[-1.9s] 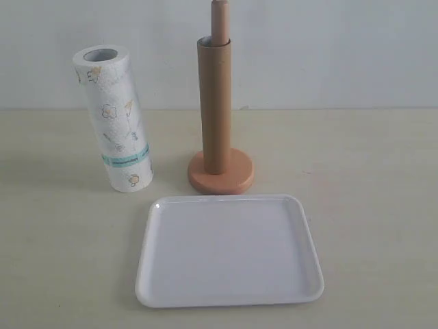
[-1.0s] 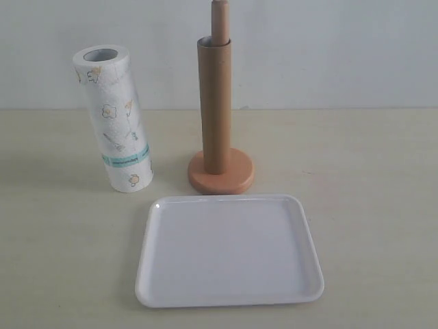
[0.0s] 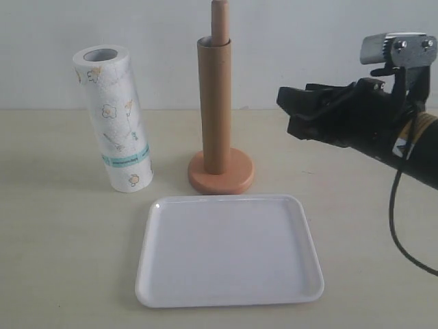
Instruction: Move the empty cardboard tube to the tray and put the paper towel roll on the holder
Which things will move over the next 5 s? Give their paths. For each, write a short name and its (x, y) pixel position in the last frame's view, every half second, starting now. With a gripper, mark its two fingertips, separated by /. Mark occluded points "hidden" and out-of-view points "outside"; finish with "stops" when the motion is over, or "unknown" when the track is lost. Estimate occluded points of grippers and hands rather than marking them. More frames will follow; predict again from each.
brown cardboard tube: (216, 107) (216, 107) (216, 107) (216, 107) (216, 107) (216, 107) (216, 107) (215, 101) (213, 55) (212, 27) hidden
robot's right gripper: (282, 94)/(308, 91) (243, 100)/(281, 92) (237, 103)/(273, 93) (210, 100)/(245, 88) (203, 96)/(237, 85) (202, 96)/(235, 86) (191, 101)/(225, 88) (195, 97)/(221, 87) (187, 64)/(214, 52) outside outside

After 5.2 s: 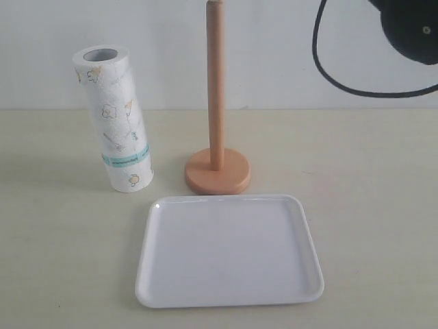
brown cardboard tube: hidden hidden hidden hidden (326, 114) (271, 180) (242, 212) (233, 235) (230, 237) stops
robot's right gripper: outside outside outside (373, 16)/outside (281, 155)/(282, 110) (239, 211)/(237, 173) (211, 236)/(210, 200) (208, 257)/(208, 222) (208, 260)/(208, 225) (211, 263)/(210, 228) (212, 268)/(211, 225)

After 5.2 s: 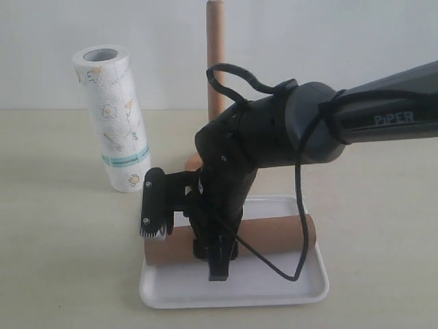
robot's right gripper: (210, 261)/(209, 217) (203, 208)/(207, 162) (249, 109)/(251, 106) (287, 123)/(287, 123) (288, 124)/(288, 124) (342, 162)/(343, 162) outside outside outside stops

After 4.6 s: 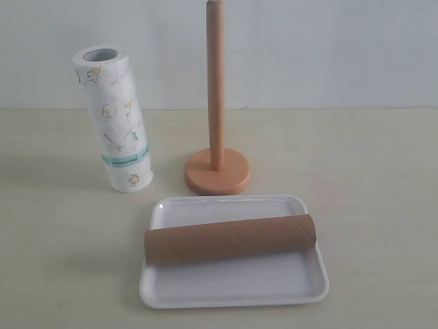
robot's left gripper: outside outside outside outside outside outside outside/(48, 66) (52, 97)/(112, 115) (81, 93)/(135, 105) (92, 94)/(143, 105) (98, 91)/(136, 98)

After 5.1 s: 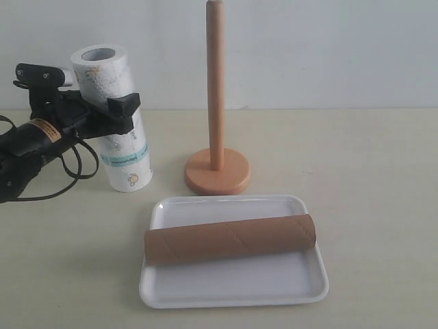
white patterned paper towel roll: (114, 118) (94, 70) hidden hidden (207, 10) (205, 5) (208, 17) (207, 23) (208, 37) (214, 63) (214, 92)
robot's left gripper: (98, 91)/(136, 98) (84, 47)/(127, 59) outside outside outside outside outside outside outside (209, 16)/(244, 33) (211, 52)/(243, 70)

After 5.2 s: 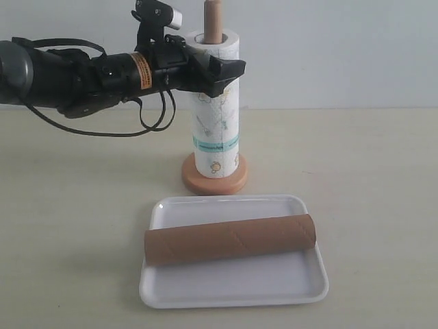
robot's left gripper: (210, 50)/(244, 69) (207, 24)/(244, 42) (199, 18)/(234, 39) (194, 79)/(195, 79) (182, 129)/(182, 130) (151, 221)/(151, 223) (138, 220)/(138, 223) outside outside outside outside

